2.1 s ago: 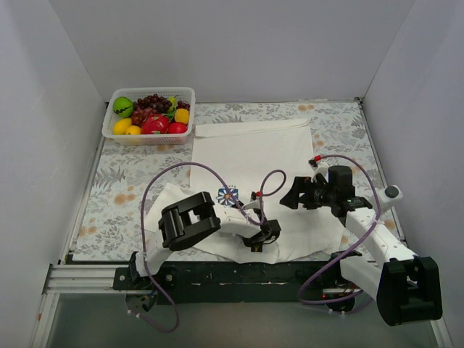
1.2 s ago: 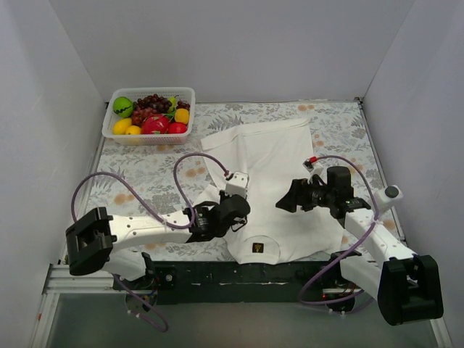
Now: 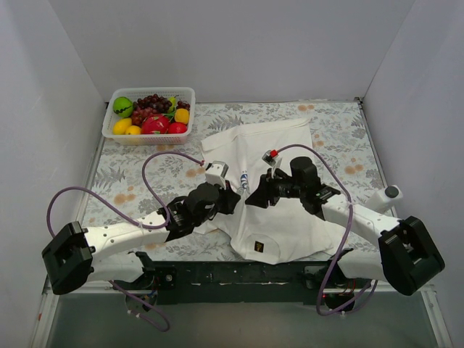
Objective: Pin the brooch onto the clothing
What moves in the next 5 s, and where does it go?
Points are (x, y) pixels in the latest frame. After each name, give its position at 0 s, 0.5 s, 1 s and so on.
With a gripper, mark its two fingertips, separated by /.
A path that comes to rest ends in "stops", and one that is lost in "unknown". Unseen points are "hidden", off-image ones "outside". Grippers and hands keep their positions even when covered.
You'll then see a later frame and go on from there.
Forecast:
white T-shirt: (270, 193) (270, 193) (269, 194) (269, 196) (268, 197) (269, 203) stops
round brooch: (239, 191) (241, 192) (241, 192) (241, 192) (241, 192) (240, 201) (241, 204) stops
robot's left gripper: (239, 195)/(240, 195) (241, 196)/(242, 197) (240, 193)/(242, 194) (240, 190)/(241, 191) (240, 196)/(241, 196) (238, 204)/(238, 204) (239, 208)/(240, 209) stops
robot's right gripper: (245, 201)/(249, 197) (245, 199)/(245, 199) (242, 200)/(242, 200) (243, 197)/(251, 184) (246, 202)/(253, 181) (245, 209)/(246, 190) (246, 212)/(243, 195) (244, 211)/(242, 196) (243, 210)/(241, 200) (242, 209)/(241, 203) (246, 216)/(243, 203)

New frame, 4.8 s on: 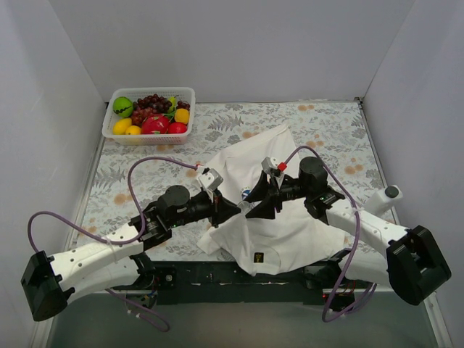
round brooch: (244, 206) (245, 207) (244, 209) (243, 206) (242, 204) (237, 201) (237, 201) (236, 202) (223, 218) (218, 224) (218, 224)
robot's left gripper: (241, 208)/(241, 209) (242, 210)/(243, 211) (243, 211)/(244, 212) (245, 211)/(245, 212) (242, 208)/(243, 208) (236, 203)/(237, 204) (234, 203)/(235, 204) (232, 203)/(233, 204) (235, 202)/(237, 205) (218, 170)/(242, 179) (197, 190)/(218, 183)
robot's right gripper: (245, 215)/(242, 203) (245, 214)/(243, 207) (245, 211)/(244, 210) (245, 211)/(245, 210) (243, 205)/(243, 205) (240, 200)/(240, 200) (240, 201)/(240, 201) (244, 197)/(246, 186) (244, 190)/(250, 174) (248, 165)/(259, 155) (248, 169)/(259, 163)

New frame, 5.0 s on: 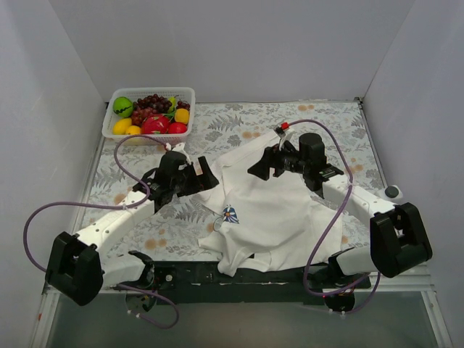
white T-shirt: (269, 210) (269, 210) (269, 210) (269, 210) (268, 210) (268, 210) (264, 170) (261, 114) (252, 167) (250, 160) (260, 108)
round brooch: (218, 224) (218, 224) (218, 224) (218, 224) (218, 224) (218, 224) (236, 204) (220, 154) (202, 220) (210, 202) hidden
robot's left gripper: (197, 188)/(219, 181) (199, 201)/(215, 190) (204, 198)/(214, 190) (205, 191)/(206, 190) (211, 185)/(212, 185) (212, 189)/(212, 189) (214, 119)/(216, 119) (180, 76)/(181, 77) (171, 74)/(172, 75) (196, 79)/(197, 79) (176, 39)/(178, 39)
robot's right gripper: (248, 169)/(259, 162) (247, 171)/(258, 165) (250, 170)/(260, 164) (257, 151)/(270, 149) (271, 129)/(284, 132) (275, 130)/(275, 130) (294, 74)/(294, 74) (369, 61)/(369, 61) (375, 71)/(375, 71) (326, 70)/(326, 70) (364, 34)/(364, 34)

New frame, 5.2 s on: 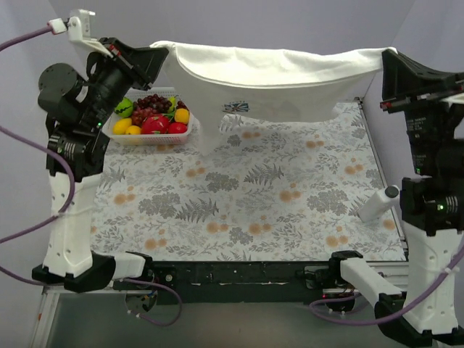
white T-shirt: (265, 84) (257, 163) (257, 197) (264, 112) (267, 125) (256, 176) (251, 207) (251, 204) (247, 197) stops
round brooch: hidden (200, 209) (199, 232) (223, 142) hidden (206, 213) (212, 226) (212, 222) (211, 219) (212, 215) (212, 215)
robot's left gripper: (164, 47)/(165, 47) (161, 65)/(162, 66) (184, 78)/(186, 78) (185, 53)/(186, 53) (152, 54)/(154, 54) (174, 62)/(175, 62) (205, 114)/(206, 114) (205, 113)/(206, 112) (201, 109)/(202, 108) (192, 103)/(202, 89) (181, 120)/(194, 106)
robot's right gripper: (387, 47)/(387, 47) (398, 78)/(398, 78) (351, 86)/(351, 86) (359, 63)/(359, 63) (399, 77)/(399, 77) (388, 80)/(388, 80) (323, 120)/(323, 120) (312, 118)/(312, 118) (300, 106)/(300, 106) (301, 97)/(308, 102) (300, 106)/(313, 113)

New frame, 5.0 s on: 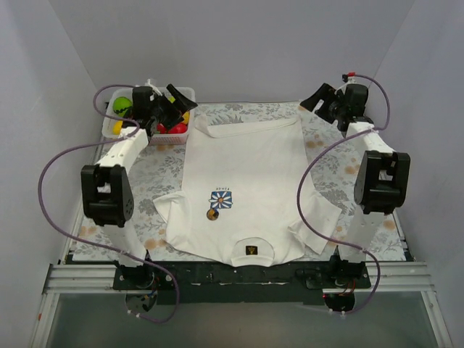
round brooch: (212, 215) (212, 215) (212, 215) (212, 215) (212, 215) (207, 213) (198, 212) (198, 212) (199, 212) (205, 213) (208, 214)
robot's left gripper: (183, 118)/(196, 104) (171, 167)/(180, 160) (173, 191)/(174, 190) (164, 205)/(165, 204) (159, 204)/(160, 203) (148, 200)/(149, 199) (144, 190)/(145, 189) (173, 175)/(174, 175) (183, 175)/(184, 175) (169, 184)/(170, 184) (170, 186)/(171, 186)
robot's right gripper: (301, 104)/(314, 111) (287, 165)/(302, 168) (309, 193)/(309, 193) (313, 205)/(313, 205) (316, 213)/(316, 213) (322, 214)/(322, 214) (327, 203)/(327, 203) (297, 198)/(297, 198) (293, 214)/(293, 214) (300, 211)/(300, 211) (299, 197)/(299, 197)

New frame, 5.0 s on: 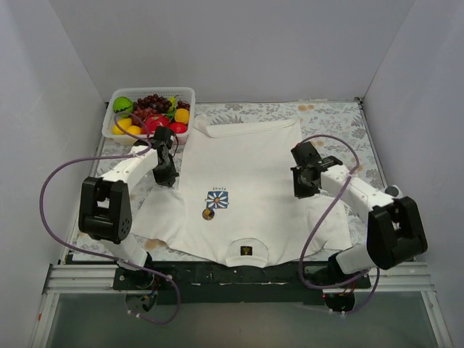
white fruit basket: (150, 116) (150, 116) (150, 116) (150, 116) (150, 116) (149, 115) (145, 114) (141, 113) stops
robot's left gripper: (170, 186)/(171, 185) (204, 180)/(205, 180) (202, 211)/(203, 210) (200, 201)/(201, 201) (209, 165)/(224, 159) (207, 147)/(225, 138) (205, 133)/(220, 126) (203, 136)/(210, 132) (207, 130)/(209, 129) (200, 113)/(203, 110) (198, 107)/(210, 91)
robot's right gripper: (299, 197)/(299, 197) (278, 198)/(278, 198) (283, 216)/(283, 216) (287, 214)/(287, 214) (278, 204)/(278, 204) (277, 212)/(277, 212) stops

